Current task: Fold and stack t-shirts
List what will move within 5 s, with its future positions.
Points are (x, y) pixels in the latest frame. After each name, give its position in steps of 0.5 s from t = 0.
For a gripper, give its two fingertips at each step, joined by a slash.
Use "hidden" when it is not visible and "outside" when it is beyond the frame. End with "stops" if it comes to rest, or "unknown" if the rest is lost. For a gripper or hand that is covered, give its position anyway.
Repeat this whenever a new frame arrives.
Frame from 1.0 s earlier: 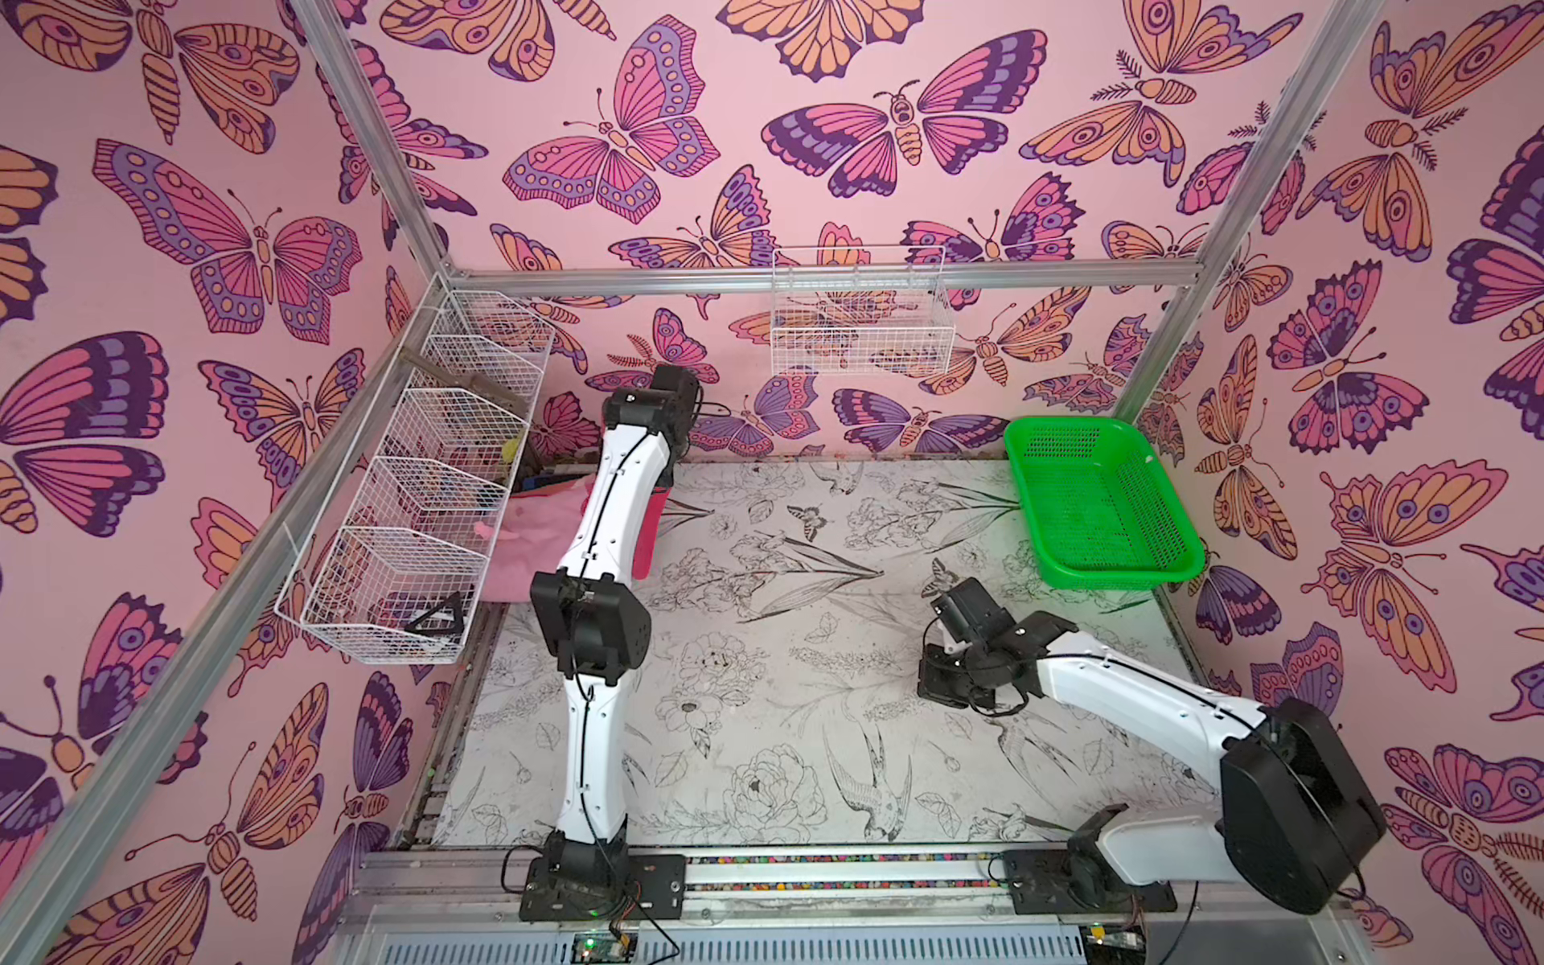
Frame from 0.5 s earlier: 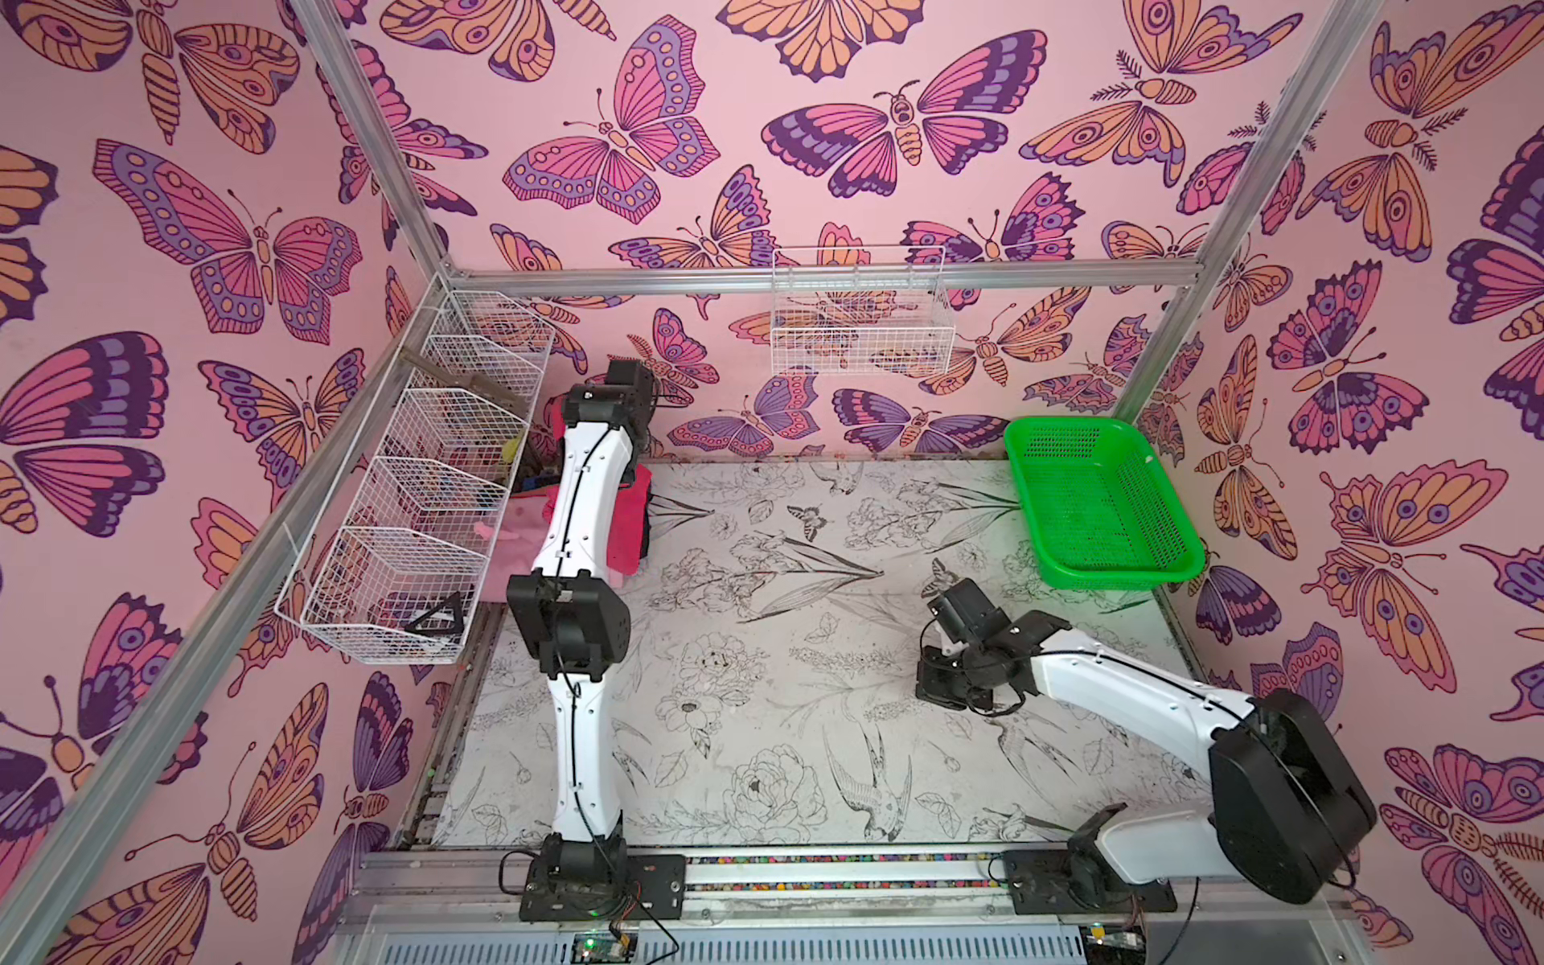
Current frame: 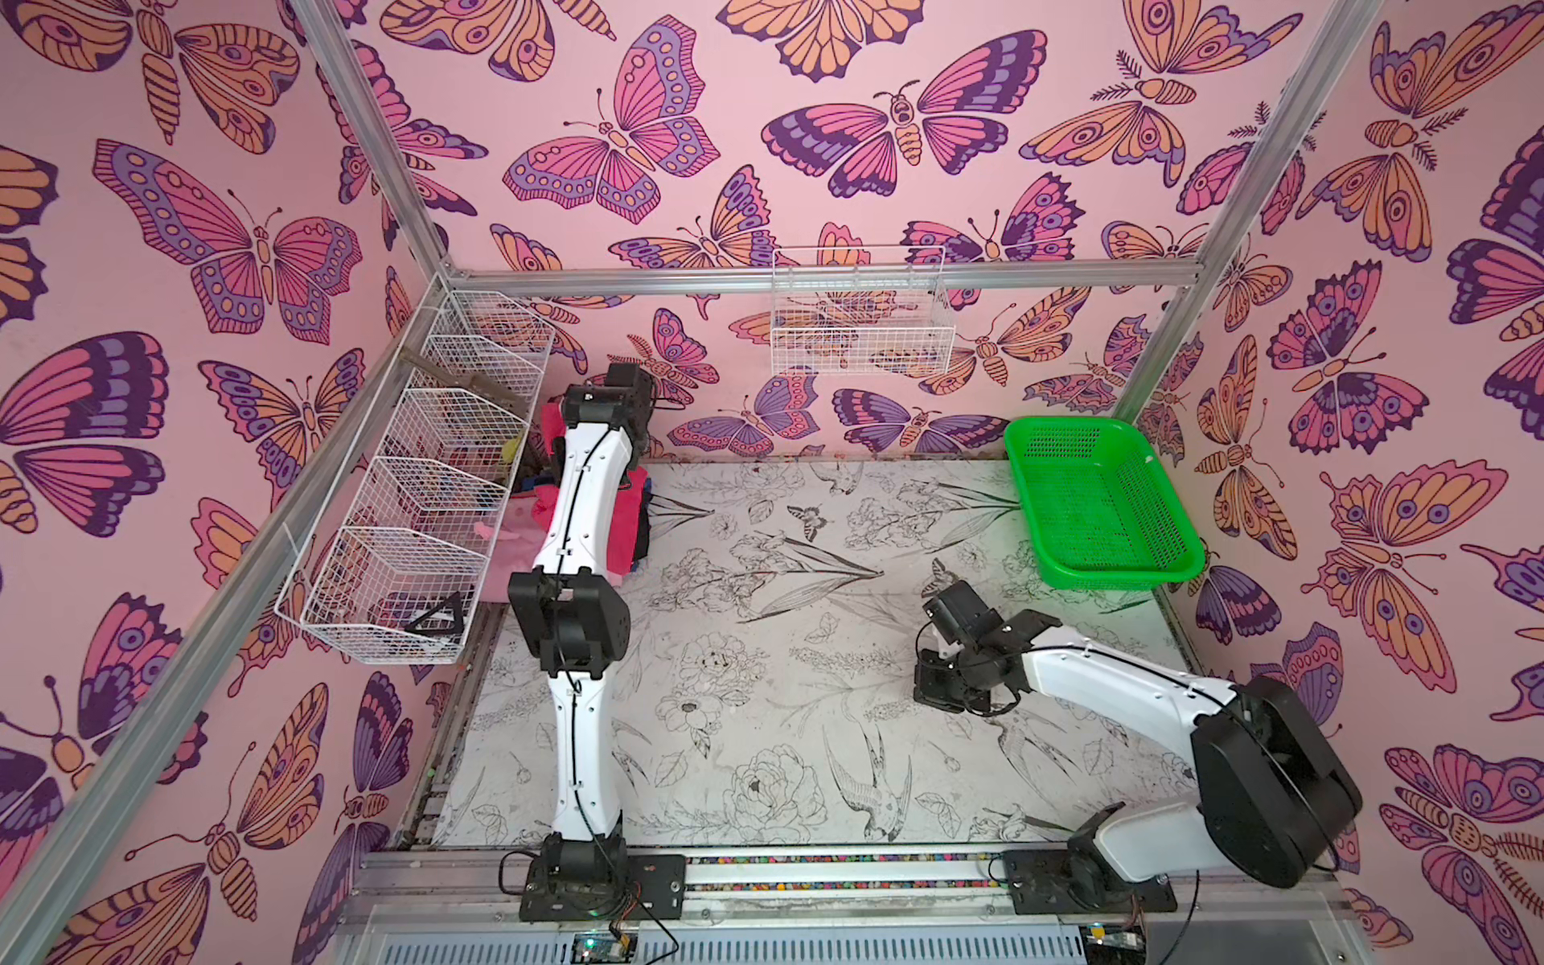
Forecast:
red t-shirt: (596, 495) (588, 500) (580, 508) (572, 516) (564, 524) stops
robot's left gripper: (561, 481)/(566, 481) (560, 494)/(565, 494) (545, 503)/(549, 505) (542, 513)/(547, 514) (526, 529)/(530, 530) (514, 535)/(527, 540) (510, 533)/(529, 540) (526, 505)/(548, 513) (532, 506)/(549, 513) (501, 535)/(510, 538) (498, 534)/(514, 539)

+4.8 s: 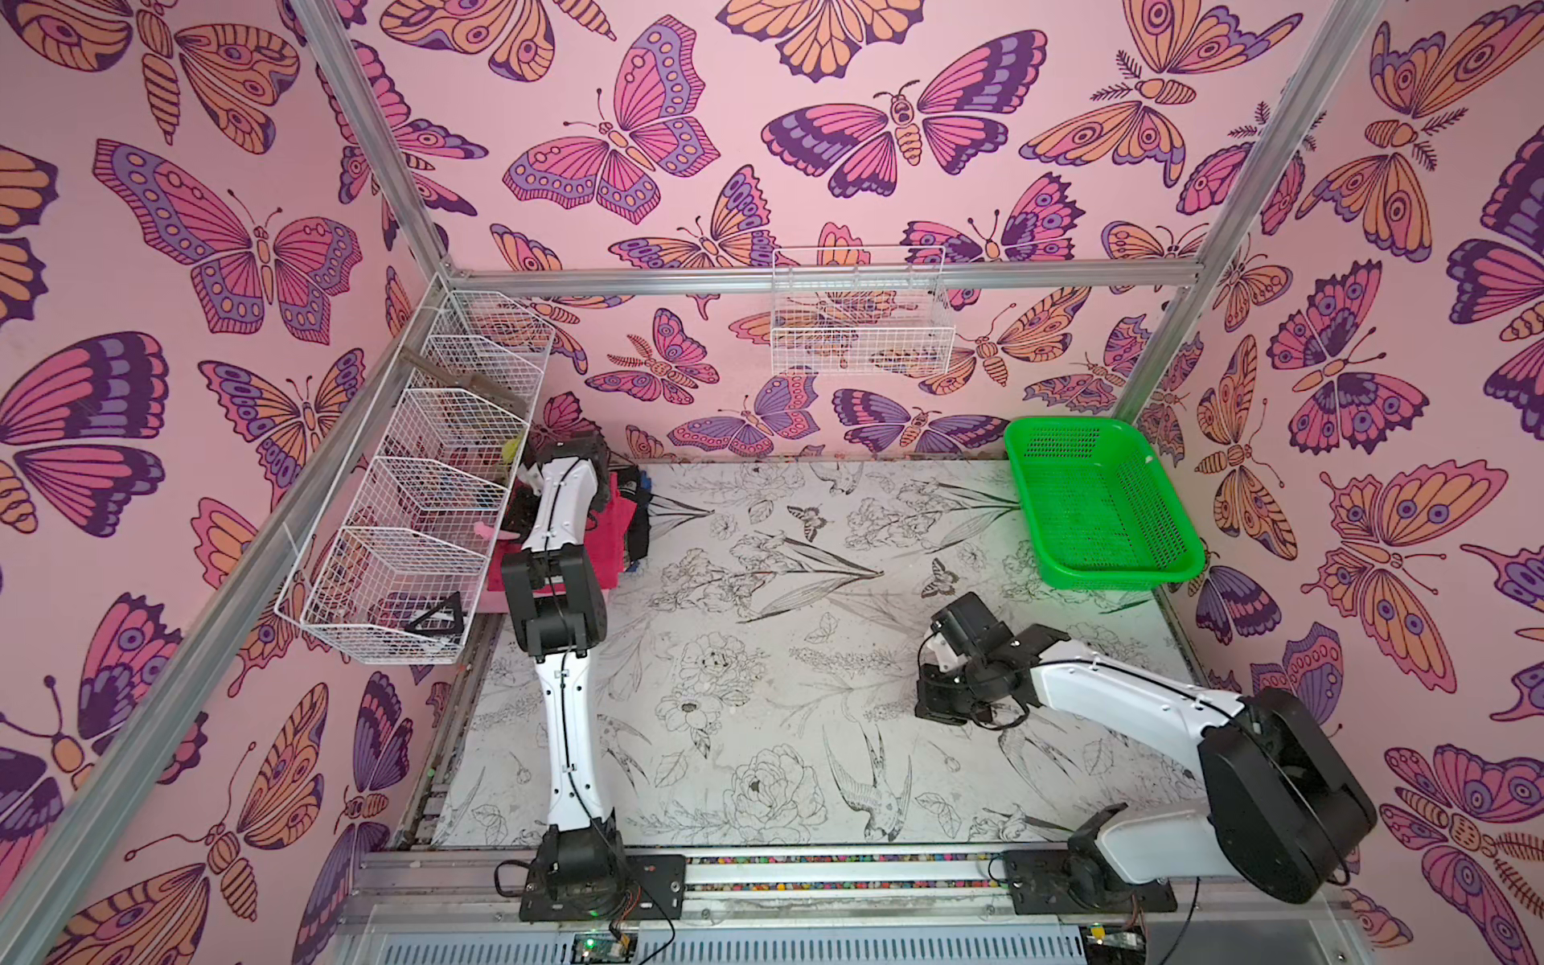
robot's left gripper: (499, 536)/(510, 539) (522, 505)/(542, 511) (634, 491)/(655, 502) (742, 544)/(787, 552) (664, 556)/(726, 555) (575, 575)/(639, 563) (567, 581)/(623, 566) (579, 584)/(632, 572) (582, 599)/(629, 586) stops
robot's right gripper: (917, 712)/(918, 712) (918, 714)/(919, 714) (924, 706)/(937, 708) (930, 639)/(994, 648) (968, 590)/(1039, 590) (974, 584)/(1042, 567) (1010, 580)/(1076, 575) (1011, 581)/(1070, 580) stops

